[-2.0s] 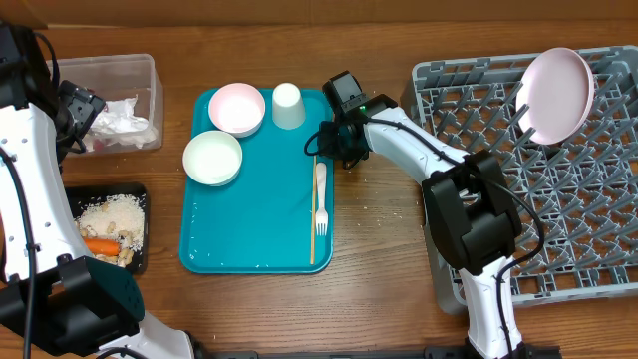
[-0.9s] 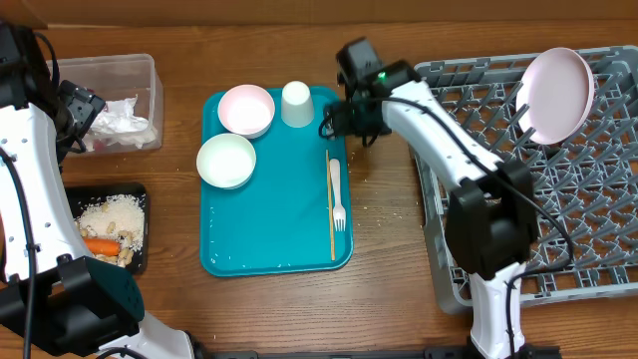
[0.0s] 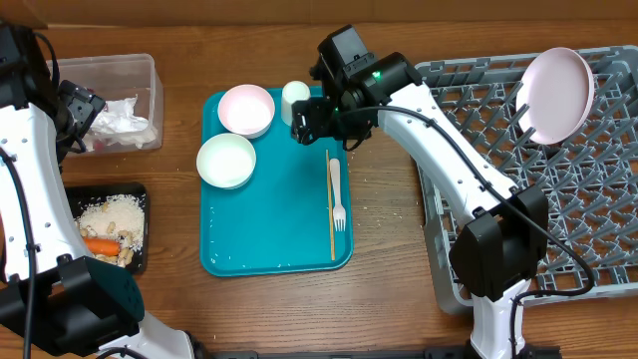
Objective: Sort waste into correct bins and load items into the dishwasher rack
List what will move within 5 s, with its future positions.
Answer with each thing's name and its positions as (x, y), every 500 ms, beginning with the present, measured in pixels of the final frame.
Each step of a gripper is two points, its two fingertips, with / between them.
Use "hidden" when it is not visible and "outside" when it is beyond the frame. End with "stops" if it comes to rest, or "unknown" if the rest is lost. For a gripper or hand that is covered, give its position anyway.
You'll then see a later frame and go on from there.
robot's right gripper: (296, 137)/(338, 134) (296, 179)/(338, 176) (294, 183)/(334, 181) (298, 192)/(336, 190) (300, 196)/(338, 194) (302, 197)/(339, 196) (301, 198)/(338, 196) (300, 201)/(337, 200) (291, 205)/(329, 202) (307, 201)/(328, 198) (308, 203)/(328, 199)

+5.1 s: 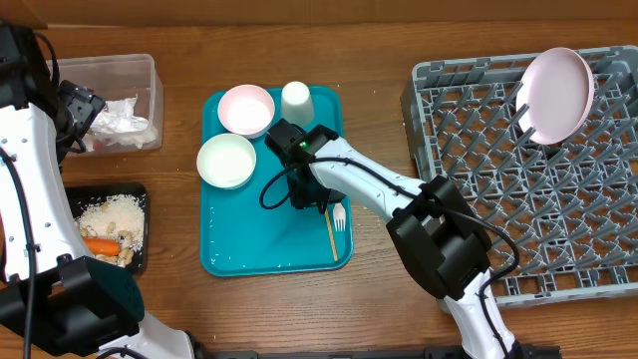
wooden chopstick: (325, 206) (324, 205) (375, 153) (439, 98) (459, 105) (436, 134) hidden hidden hidden hidden hidden
robot's right gripper: (309, 202)/(327, 199) (326, 202)/(327, 202) (340, 154)/(340, 154) (456, 88)/(456, 88) (458, 99)/(459, 99) (443, 111)/(459, 111) (384, 125)/(407, 124) (299, 167)/(345, 160) (305, 185)/(347, 177) (303, 187)/(344, 181) (306, 196)/(346, 192)

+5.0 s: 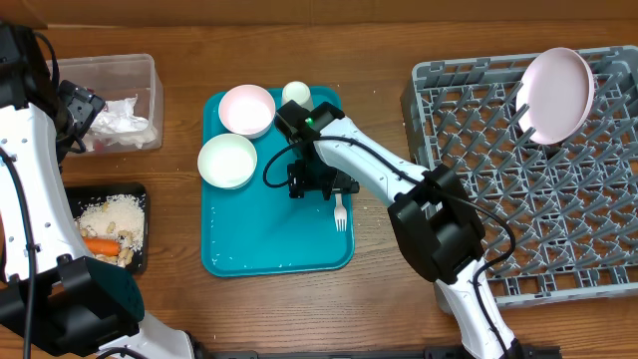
pale plastic fork: (339, 195) (333, 195) (325, 194) (320, 194) (333, 168) (381, 118) (460, 93) (473, 102) (471, 108) stops
robot's right gripper: (306, 196)/(346, 192) (303, 198)/(343, 194) (309, 197)/(331, 195) (319, 197)/(322, 196) (319, 184)/(322, 183) (418, 103)/(420, 103) (456, 98)/(459, 98) (437, 107)/(465, 107) (420, 107)/(446, 109) (303, 94)/(350, 84) (257, 111)/(304, 108)

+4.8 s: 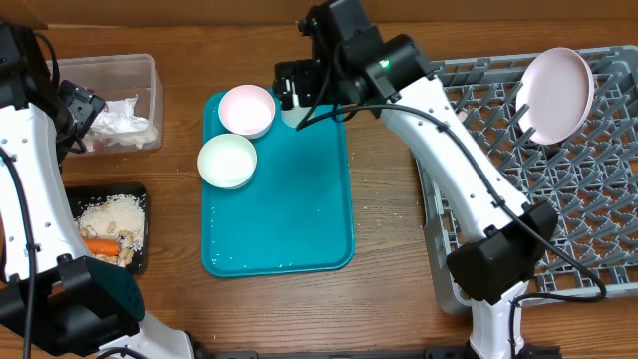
white bowl: (227, 162) (227, 162) (227, 162) (246, 161) (269, 160) (292, 160) (302, 161) stops
robot's right gripper: (275, 93)/(323, 87) (235, 162)/(272, 156) (236, 171)/(266, 166) (256, 171)/(268, 169) (295, 171)/(295, 171) (326, 157)/(326, 157) (324, 159)/(336, 156) (267, 161)/(301, 149) (260, 173)/(291, 161) (265, 182)/(291, 171) (281, 186)/(290, 182)

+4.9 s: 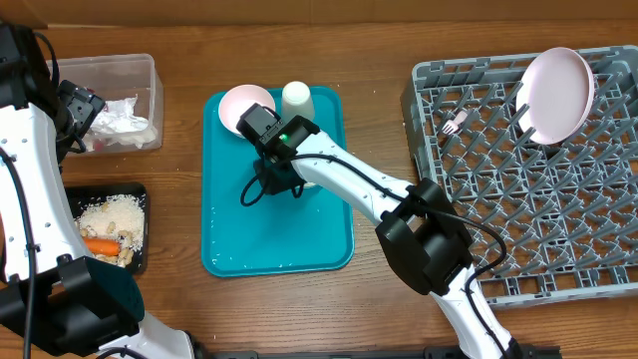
white bowl: (302, 163) (305, 167) (353, 127) (484, 101) (543, 108) (583, 120) (558, 133) (539, 139) (535, 148) stops
robot's right gripper: (276, 183)/(289, 178) (283, 171)/(284, 171) (299, 142)/(299, 142) (477, 81)/(477, 81) (604, 89)/(604, 89) (591, 105)/(591, 105) (569, 117)/(569, 117) (563, 133)/(564, 135) (553, 129)/(553, 136) (552, 150)/(566, 169) (550, 154)/(577, 181)

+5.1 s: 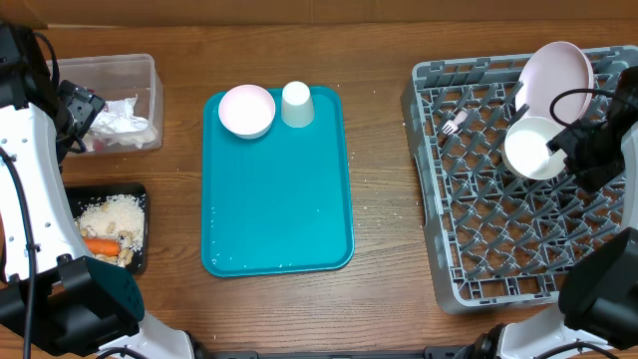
white bowl: (535, 148) (535, 148) (535, 148) (538, 146) (609, 166) hidden hidden hidden hidden hidden hidden
robot's right gripper: (552, 156)/(576, 180) (559, 155)/(571, 166) (553, 157)/(568, 172) (558, 170)/(559, 171) outside outside outside outside outside outside outside

